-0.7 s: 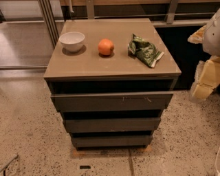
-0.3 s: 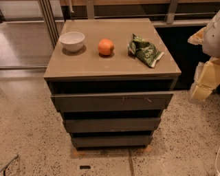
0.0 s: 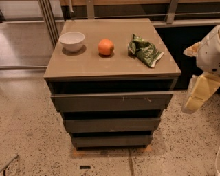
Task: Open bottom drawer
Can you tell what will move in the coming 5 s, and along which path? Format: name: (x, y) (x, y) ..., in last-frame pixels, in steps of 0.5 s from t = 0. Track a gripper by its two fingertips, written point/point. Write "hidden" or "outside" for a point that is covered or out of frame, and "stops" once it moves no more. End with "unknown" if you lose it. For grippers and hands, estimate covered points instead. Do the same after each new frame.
robot gripper: (184, 53)/(186, 112) (163, 86)/(164, 137) (150, 107)/(152, 153) (145, 118)/(148, 163) (146, 125)/(150, 170) (142, 127)/(144, 165) (140, 131)/(140, 166) (138, 135)/(138, 170) (136, 138)/(136, 172) (134, 139)/(134, 172) (132, 140)/(132, 172)

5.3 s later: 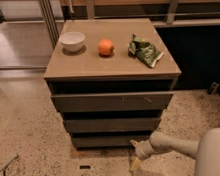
robot gripper: (131, 141)/(131, 172) (132, 140)/(133, 171) (133, 138)/(135, 168) (133, 135)/(134, 164) (131, 133)/(133, 161) (131, 132)/(132, 158) (131, 132)/(131, 157) (131, 133)/(130, 157) (131, 133)/(130, 158) (131, 134)/(131, 161) (130, 136)/(132, 162)

